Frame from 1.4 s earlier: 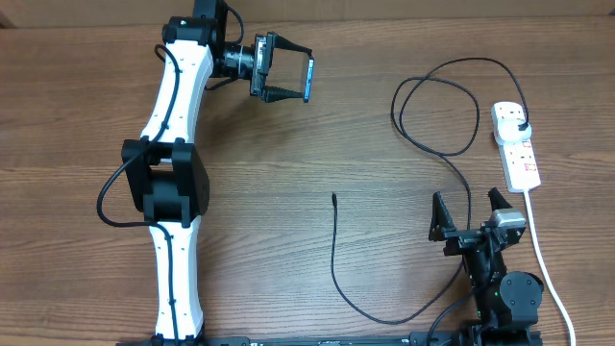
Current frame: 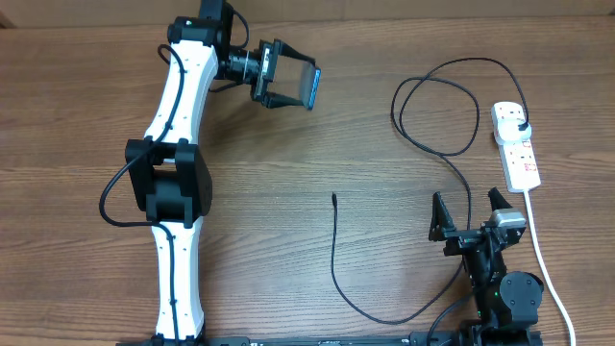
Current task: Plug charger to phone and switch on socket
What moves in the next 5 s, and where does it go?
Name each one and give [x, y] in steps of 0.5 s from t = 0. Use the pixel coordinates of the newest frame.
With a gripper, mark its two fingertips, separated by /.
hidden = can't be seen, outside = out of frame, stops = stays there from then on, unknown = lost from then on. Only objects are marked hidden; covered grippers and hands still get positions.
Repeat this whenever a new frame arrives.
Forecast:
blue-screen smartphone: [307, 85] [293, 102] [279, 120] [272, 128] [270, 130] [270, 130] [270, 130] [270, 130] [278, 129] [291, 128] [317, 129]
robot's left gripper: [304, 98]/[312, 62] [282, 123]/[299, 94] [267, 134]/[292, 112] [258, 135]/[284, 115] [258, 136]/[284, 116] [258, 136]/[284, 116] [258, 136]/[284, 116] [258, 136]/[284, 116] [262, 135]/[288, 115] [279, 137]/[302, 114] [307, 139]/[328, 114]
robot's right gripper: [438, 195]/[489, 190] [438, 195]/[489, 190] [438, 195]/[489, 190] [438, 195]/[489, 190] [440, 194]/[491, 189] [440, 194]/[491, 188] [435, 170]/[487, 161] [393, 147]/[427, 136] [378, 138]/[399, 147] [358, 141]/[382, 154] [343, 144]/[371, 157]

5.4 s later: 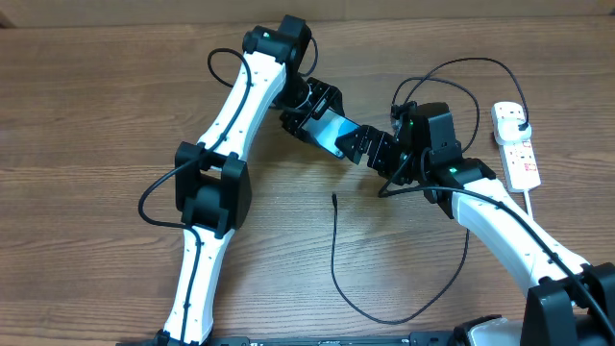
blue-screen smartphone: [332, 132] [348, 136] [357, 140] [361, 141] [363, 141] [364, 141] [373, 138] [381, 121] [375, 96] [369, 71] [358, 72]
robot's left gripper: [321, 142]/[342, 116] [344, 148]/[366, 123] [353, 152]/[375, 126] [355, 152]/[377, 126] [356, 152]/[378, 126] [356, 151]/[379, 125] [347, 153]/[378, 118] [320, 105]/[351, 68] [325, 82]/[359, 48] [332, 72]/[360, 29] [336, 75]/[362, 30]
robot's right gripper: [339, 143]/[370, 159] [342, 141]/[373, 158] [346, 142]/[377, 158] [357, 144]/[372, 153] [363, 147]/[368, 150] [367, 149]/[368, 149] [372, 145]/[372, 145] [387, 136]/[387, 136] [377, 98]/[377, 98] [372, 75]/[372, 75] [355, 78]/[355, 78]

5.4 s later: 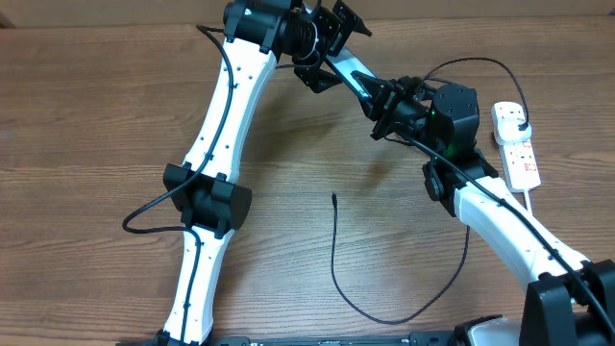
blue-screen smartphone: [353, 75] [353, 75] [354, 74] [357, 70] [356, 67] [344, 71] [314, 80] [272, 91] [263, 92] [264, 87] [264, 86]
robot's left gripper: [340, 77]/[367, 32] [346, 67]/[360, 43] [348, 63]/[357, 49] [357, 51]/[358, 50] [353, 56]/[354, 55] [346, 54]/[347, 53] [288, 58]/[289, 57] [278, 76]/[279, 75] [279, 73]/[279, 73] [280, 68]/[280, 67] [280, 68]/[280, 68]
robot's right gripper: [353, 79]/[353, 79] [353, 80]/[353, 80] [354, 79]/[354, 79] [359, 71]/[359, 72] [359, 66]/[351, 84] [360, 55]/[347, 97] [356, 99]/[368, 135] [343, 172]/[378, 187] [334, 199]/[377, 204] [330, 189]/[374, 194] [325, 203]/[369, 204]

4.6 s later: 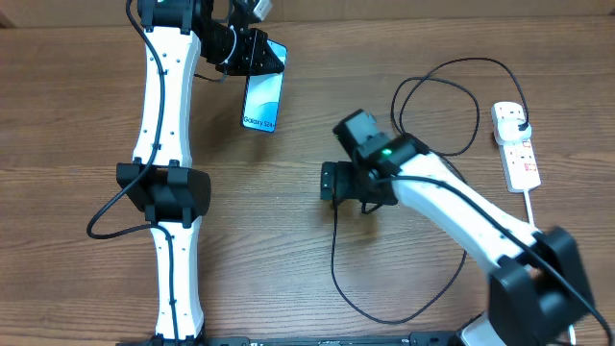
blue-screen smartphone: [264, 86] [264, 86] [264, 86] [264, 86] [264, 86] [264, 86] [265, 86] [265, 86] [246, 66] [228, 46] [242, 31]
black charger cable plug: [334, 200] [334, 200] [334, 200] [335, 200] [338, 200] [341, 200] [320, 192] [293, 182] [282, 146] [270, 110] [267, 95]
robot's left gripper: [280, 68]/[280, 67] [280, 68]/[280, 68] [280, 68]/[280, 67] [280, 67]/[280, 67] [280, 67]/[280, 67] [280, 68]/[280, 67] [280, 68]/[280, 68] [279, 67]/[280, 67] [243, 31]/[243, 31] [234, 13]/[234, 13] outside
robot's right gripper: [326, 191]/[371, 194] [324, 202]/[368, 202] [322, 203]/[364, 202] [330, 208]/[359, 206] [339, 207]/[350, 206] [343, 206]/[344, 206] [339, 208]/[339, 208] [293, 187]/[293, 187] [279, 150]/[279, 150] [270, 116]/[270, 116] [269, 105]/[269, 105]

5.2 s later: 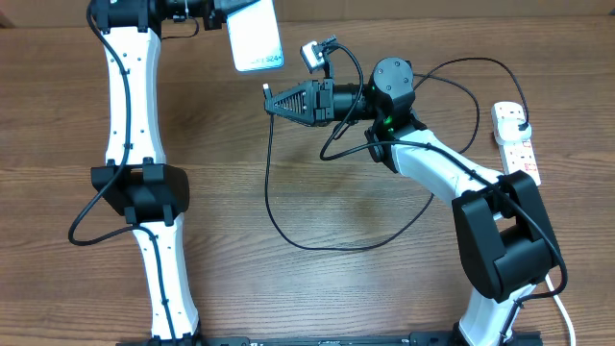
black charger cable plug: [267, 93] [268, 85] [268, 80] stops
robot's right gripper: [269, 104]/[269, 104] [269, 95]/[269, 95] stops

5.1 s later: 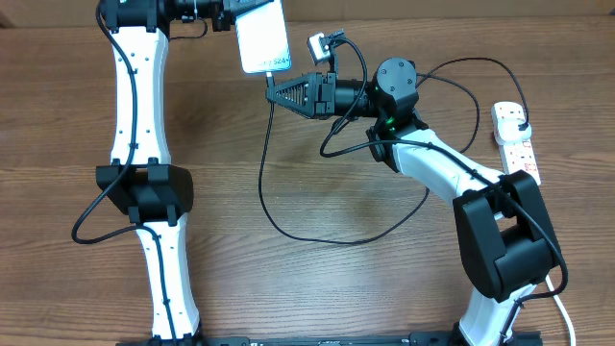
blue-screen smartphone: [260, 26] [262, 27] [264, 29] [263, 30] [264, 30] [263, 35] [252, 47] [242, 59] [244, 82] [261, 109] [281, 127]
black charger cable plug: [270, 80] [270, 80] [270, 81] [269, 82] [269, 82] [269, 86] [259, 98] [249, 110] [250, 130] [264, 151] [282, 166]
robot's left gripper: outside outside outside outside outside outside [270, 5]/[270, 5] [248, 28]/[248, 28] [249, 68]/[249, 68] [268, 98]/[269, 97] [300, 115]/[301, 115]
robot's right gripper: [271, 93]/[271, 93] [271, 92]/[271, 92] [271, 92]/[271, 92] [271, 92]/[271, 92] [270, 92]/[270, 92] [274, 75]/[276, 84] [275, 79]/[279, 88] [289, 95]/[302, 111] [302, 114]/[326, 130] [318, 116]/[346, 132] [328, 115]/[357, 133]

